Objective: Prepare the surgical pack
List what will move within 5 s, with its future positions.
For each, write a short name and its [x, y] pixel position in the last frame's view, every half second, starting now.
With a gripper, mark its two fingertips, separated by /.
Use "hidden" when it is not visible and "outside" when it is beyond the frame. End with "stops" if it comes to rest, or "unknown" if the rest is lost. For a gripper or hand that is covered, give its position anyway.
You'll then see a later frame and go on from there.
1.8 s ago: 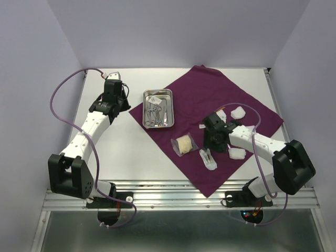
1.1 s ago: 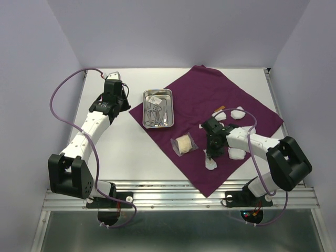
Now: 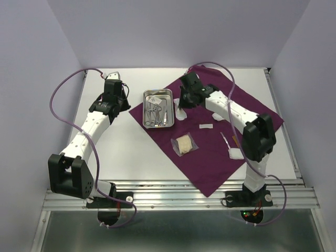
clear pouch with small instrument: [180, 109] [163, 102] stops
thin scalpel handle: [225, 140] hidden hidden [225, 140] [225, 140] [225, 141] [202, 124] [179, 108] [178, 109] [176, 110] [174, 111]
right gripper: [180, 107]/[182, 108] [163, 99]/[165, 100] [167, 97]/[174, 99] [191, 100]/[200, 103] [222, 128]/[230, 131] [223, 139]/[227, 140] [201, 122]/[204, 123] [180, 106]/[183, 107] [183, 110]/[187, 111] [187, 113]/[190, 114] [190, 117]/[194, 117]

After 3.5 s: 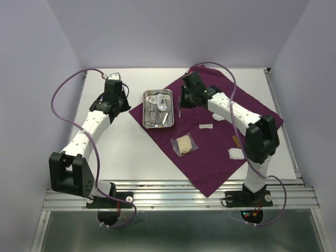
thin scalpel handle: [180, 108] [178, 109] [176, 110] [174, 111] [172, 112] [171, 114] [169, 115] stops
right gripper: [180, 106]/[183, 107] [183, 109]/[186, 110] [186, 113]/[190, 114] [189, 116]/[194, 117] [193, 120]/[197, 120] [196, 123]/[201, 123] [199, 127]/[205, 127] [202, 130]/[208, 130] [206, 126]/[211, 126] stops

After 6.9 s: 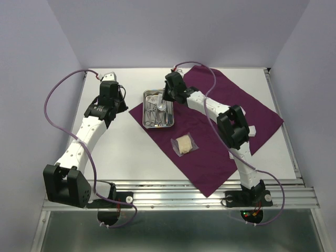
brown bandage strip: hidden hidden [219, 109] [219, 109] [220, 109] [222, 107] [210, 106] [199, 104] [188, 102] [177, 101] [166, 99]
right gripper: [165, 99]/[170, 101] [192, 94]/[198, 98] [215, 92]/[222, 98] [220, 103]/[227, 108] [219, 106]/[224, 109] [220, 106]/[223, 108] [222, 110]/[226, 112] [224, 114]/[229, 117] [226, 119]/[232, 122] [228, 123]/[235, 126] [230, 127]/[238, 131]

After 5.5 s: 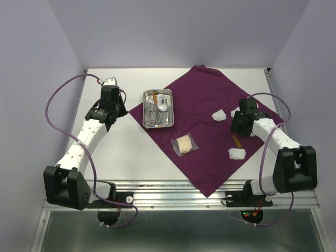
brown bandage strip: [237, 141] [236, 142] [233, 138] [229, 131] [228, 131] [221, 128] [205, 119] [189, 110] [171, 106] [154, 104] [150, 103]
left gripper: [127, 113]/[119, 116] [127, 113]/[119, 116] [128, 114]/[119, 117] [128, 114]/[120, 117] [128, 114]/[120, 117] [128, 114]/[120, 117] [128, 114]/[120, 117] [128, 114]/[120, 117] [129, 113]/[119, 117] [130, 112]/[118, 117] [142, 119]/[131, 121]
right gripper: [232, 132]/[241, 135] [233, 136]/[238, 138] [232, 133]/[236, 135] [231, 126]/[235, 127] [227, 127]/[233, 129] [219, 125]/[225, 128] [204, 118]/[209, 119] [189, 110]/[192, 111] [174, 104]/[180, 105] [159, 98]/[169, 100] [187, 110]/[198, 113]

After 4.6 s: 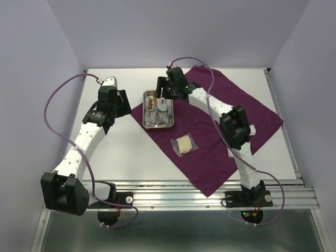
clear bag with beige gauze: [184, 144] [184, 144] [184, 144] [184, 144] [185, 144] [179, 128] [169, 112] [161, 105] [159, 101] stops
left gripper: [130, 112]/[118, 117] [146, 120]/[134, 123] [160, 131]/[150, 132] [175, 142]/[168, 145] [179, 143]/[175, 145] [174, 129]/[171, 130] [165, 112]/[162, 113] [156, 102]/[153, 103] [153, 98]/[151, 99] [154, 96]/[147, 97] [154, 93]/[142, 93]
right gripper: [156, 97]/[166, 99] [195, 113]/[206, 116] [211, 120]/[222, 123] [212, 120]/[222, 123] [212, 121]/[222, 123] [212, 121]/[222, 123] [211, 121]/[221, 123] [210, 121]/[220, 123] [209, 120]/[220, 123] [220, 119]/[230, 124] [241, 124]/[250, 133]

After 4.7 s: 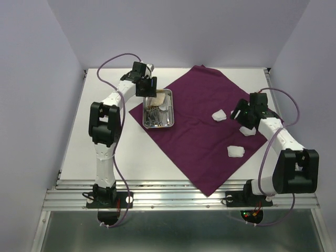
white gauze pad: [248, 130] [248, 130] [247, 131] [247, 131] [248, 130] [251, 126] [249, 118] [234, 112] [220, 106] [218, 109] [219, 113]
left gripper: [155, 96]/[144, 97] [153, 90]/[141, 91] [156, 99]/[145, 98] [156, 99]/[144, 98] [156, 99]/[144, 98] [155, 99]/[144, 99] [155, 99]/[144, 99] stops
right gripper: [232, 118]/[241, 124] [247, 128]/[256, 139] [246, 126]/[253, 139] [244, 127]/[252, 139] [247, 127]/[251, 136] [252, 127]/[254, 131] [250, 120]/[252, 123] [236, 113]/[237, 116] [221, 107]/[223, 110] [219, 110]/[221, 113] [221, 114]/[223, 118]

